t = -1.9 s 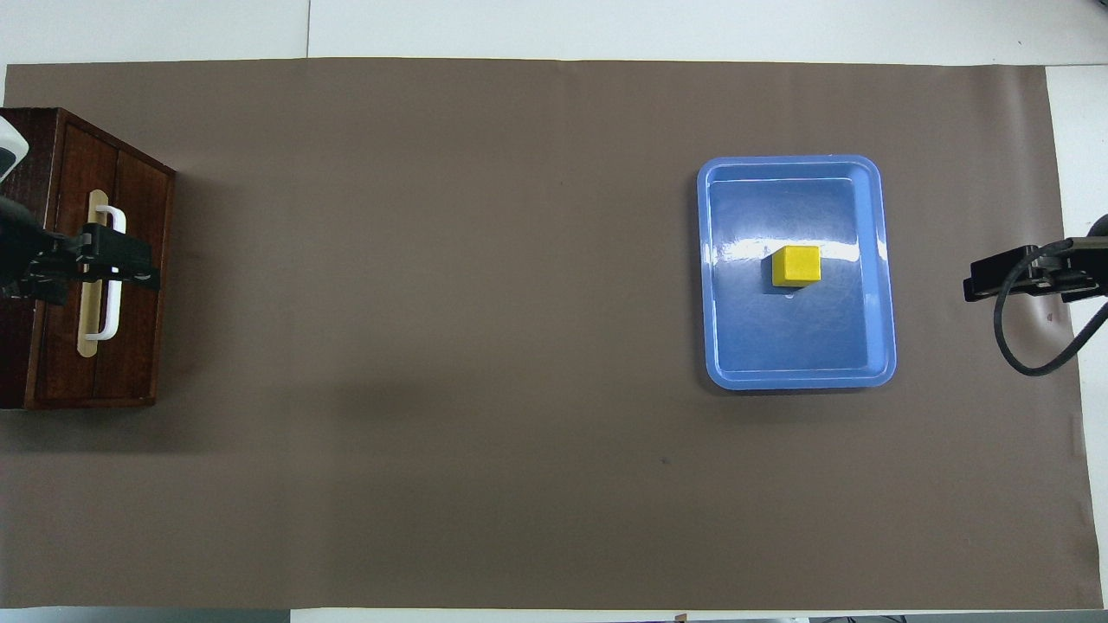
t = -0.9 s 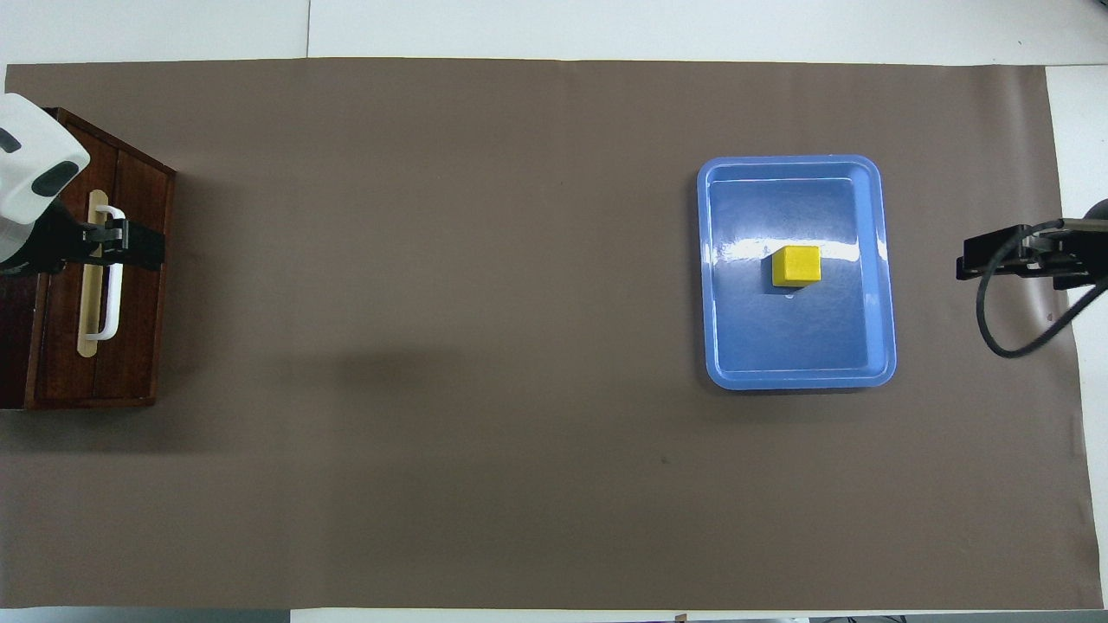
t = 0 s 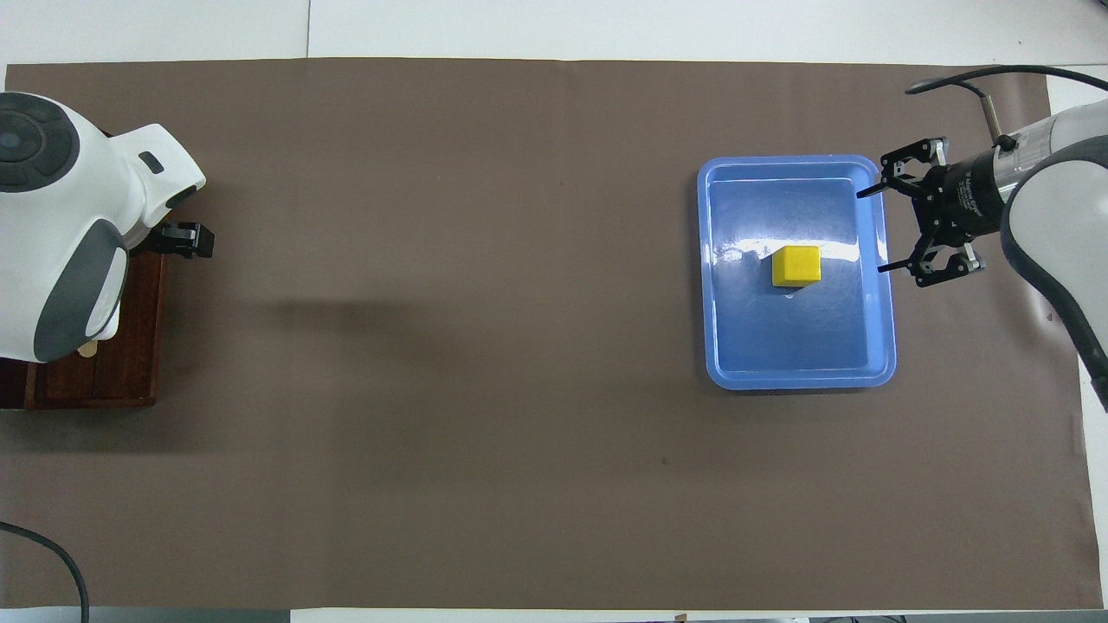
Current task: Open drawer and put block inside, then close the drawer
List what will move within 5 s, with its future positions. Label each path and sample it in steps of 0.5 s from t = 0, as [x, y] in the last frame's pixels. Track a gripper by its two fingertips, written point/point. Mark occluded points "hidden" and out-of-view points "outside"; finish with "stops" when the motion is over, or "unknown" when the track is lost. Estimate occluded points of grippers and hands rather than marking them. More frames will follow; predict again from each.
wooden drawer with white handle: [87, 268] [87, 268] [87, 268] [87, 268] [90, 268] [100, 266] [110, 265] [118, 265] stops
robot's left gripper: [179, 247]/[90, 236] [162, 247]/[76, 238] [171, 253]/[88, 243] [178, 259]/[98, 247] [200, 254]/[121, 242] [232, 252]/[155, 238] [271, 255]/[196, 242] [284, 255]/[210, 244] [293, 256]/[218, 246] [279, 246]/[200, 238] [272, 224]/[188, 229]
robot's right gripper: [882, 264]/[862, 196] [853, 272]/[842, 210] [825, 294]/[813, 235] [822, 294]/[815, 236] [814, 300]/[811, 243] [809, 306]/[805, 250] [809, 307]/[805, 252] [807, 302]/[805, 248] [797, 297]/[795, 248] [794, 291]/[791, 257] [796, 275]/[792, 240]

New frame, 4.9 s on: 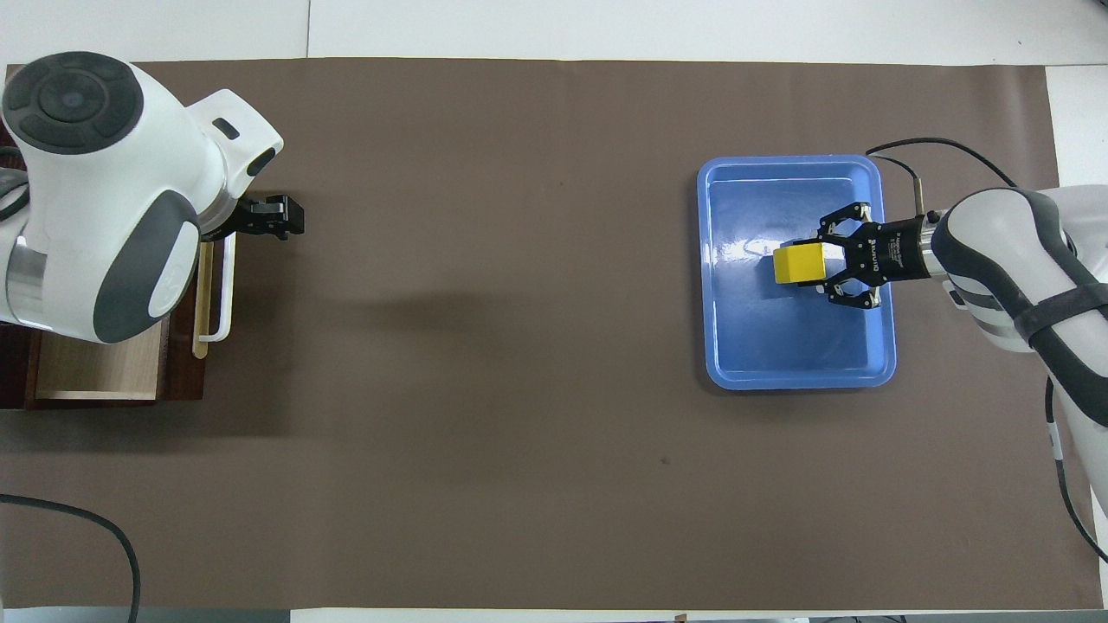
yellow block: [800, 263] [717, 235] [608, 229] [514, 248] [458, 243] [452, 241] [452, 241] [454, 241] [455, 241] [451, 243] [447, 247]
robot's left gripper: [274, 228]/[190, 229] [224, 197]/[144, 230] [230, 213]/[152, 255] [226, 183]/[186, 262] [343, 171]/[338, 249] [401, 207]/[405, 282] [404, 204]/[410, 279] [419, 204]/[431, 278] [437, 221]/[448, 291] [436, 226]/[445, 278] [434, 230]/[441, 271]
robot's right gripper: [798, 282]/[794, 247] [732, 248]/[726, 210] [612, 241]/[611, 202] [516, 275]/[513, 235] [468, 271]/[466, 230] [464, 263]/[461, 222] [464, 262]/[461, 221] [464, 263]/[461, 222] [464, 264]/[461, 223] [461, 269]/[458, 229] [471, 267]/[467, 212]

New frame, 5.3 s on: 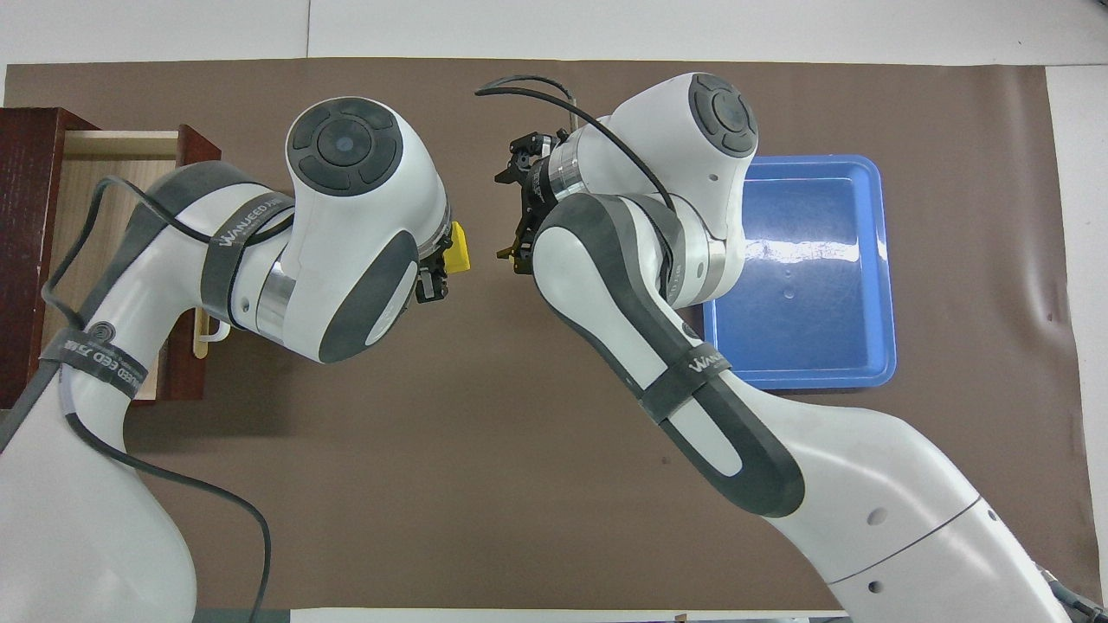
yellow block: [445, 249] [306, 216] [121, 215] [92, 236] [116, 260] [129, 272] [132, 273] [132, 273] [128, 273] [73, 272] hidden
wooden drawer with white handle: [123, 265] [123, 265] [123, 265] [123, 265] [123, 265] [123, 265] [123, 265] [123, 265] [122, 265] [107, 265] [88, 268]
robot's left gripper: [425, 229]/[433, 270] [281, 193]/[287, 239] [101, 195]/[99, 243] [77, 213]/[73, 258] [107, 240]/[98, 281] [121, 252]/[112, 292] [104, 212]/[92, 286] [190, 193]/[186, 271] [207, 219]/[203, 291] [158, 219]/[153, 291] [69, 220]/[67, 293]
robot's right gripper: [503, 250]/[501, 180] [624, 223]/[612, 150] [767, 254]/[721, 193] [922, 273]/[843, 239] [1003, 289]/[915, 270] [1005, 285]/[917, 273] [1015, 280]/[925, 278] [1017, 282]/[927, 281] stops

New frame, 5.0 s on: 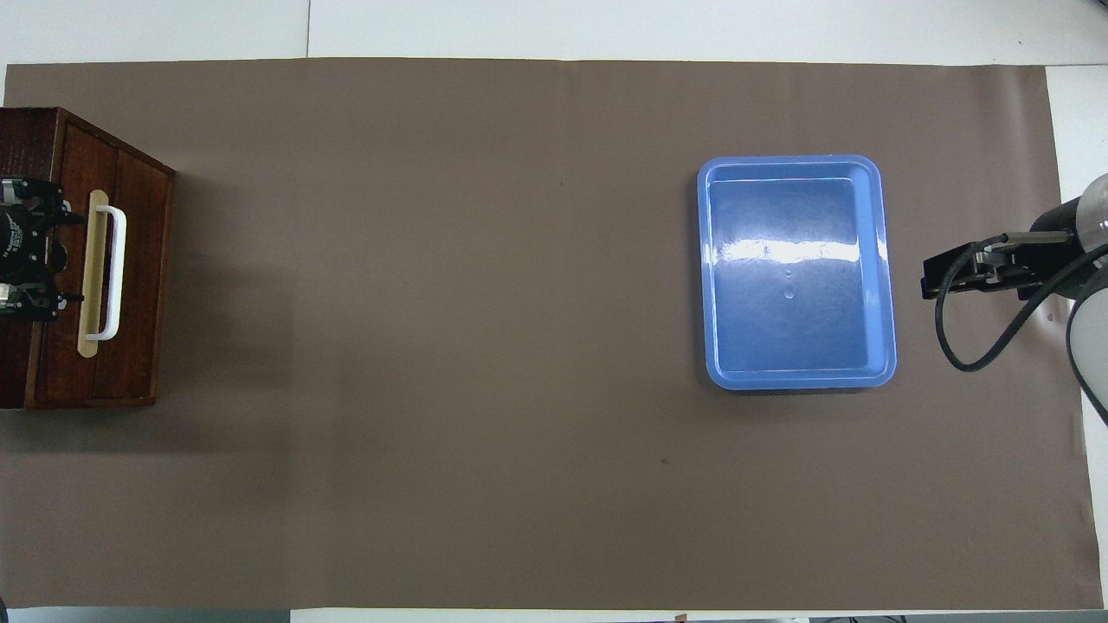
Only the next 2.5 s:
robot's left gripper: [67, 221]/[65, 294] [64, 223]/[58, 296] [82, 223]/[36, 294] [131, 278]/[47, 314] [116, 291]/[24, 307] [111, 293]/[19, 300]

